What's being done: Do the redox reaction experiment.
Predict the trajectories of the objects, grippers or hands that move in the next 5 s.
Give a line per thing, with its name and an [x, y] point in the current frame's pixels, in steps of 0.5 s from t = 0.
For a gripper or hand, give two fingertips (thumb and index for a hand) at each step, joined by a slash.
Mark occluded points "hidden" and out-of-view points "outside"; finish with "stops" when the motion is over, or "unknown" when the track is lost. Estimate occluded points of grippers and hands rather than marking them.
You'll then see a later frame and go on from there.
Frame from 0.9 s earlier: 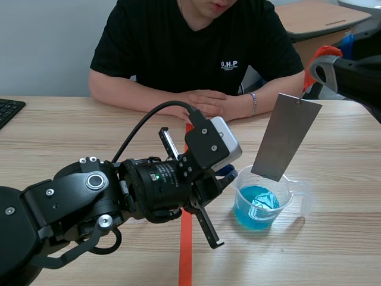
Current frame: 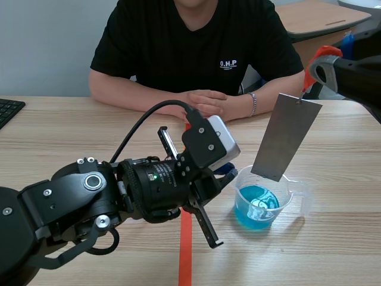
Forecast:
metal plate with red tape tab: [288, 131] [288, 130] [288, 129] [267, 106] [215, 104] [164, 103] [123, 115] [111, 125] [117, 136] [126, 150] [130, 163]
robot's left gripper: [231, 170]/[231, 170] [162, 194]/[162, 194] [50, 241]/[50, 241] outside outside outside outside outside outside outside outside
robot's right gripper: [317, 65]/[319, 63] [317, 65]/[319, 63] [318, 60]/[319, 58] [294, 28]/[295, 26] [232, 7]/[233, 5] [161, 20]/[162, 18] [106, 41]/[107, 39] [93, 56]/[94, 54] [101, 68]/[102, 67] [108, 90]/[109, 89] [115, 118]/[116, 117]

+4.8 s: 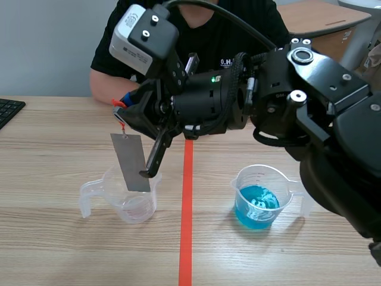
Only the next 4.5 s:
metal plate with red tape tab: [130, 159] [128, 169] [124, 174] [112, 197] [109, 202] stops
hand on the left: [210, 91]/[226, 97] [210, 91]/[226, 97] [210, 91]/[226, 97] [210, 91]/[226, 97] [210, 91]/[226, 97] [210, 92]/[227, 98] [210, 91]/[227, 97] [208, 88]/[224, 95] [202, 85]/[217, 92] [201, 86]/[216, 92]
hand on the right: [196, 92]/[186, 99] [196, 92]/[186, 99] [196, 92]/[186, 99] [196, 92]/[186, 99] [196, 92]/[186, 99] [196, 92]/[186, 99] [197, 92]/[186, 98] [195, 89]/[184, 96] [192, 87]/[180, 95] [190, 86]/[178, 97]
robot's left gripper: outside outside outside outside outside outside outside outside/[11, 211] [5, 128]/[50, 179] [7, 121]/[51, 174]
robot's right gripper: [116, 110]/[117, 109] [120, 129]/[120, 128] [108, 156]/[130, 112] [53, 182]/[89, 120] [17, 133]/[75, 60] [185, 116]/[224, 69] [217, 147]/[265, 88] [216, 167]/[275, 97] [219, 164]/[278, 95] [224, 168]/[281, 101]

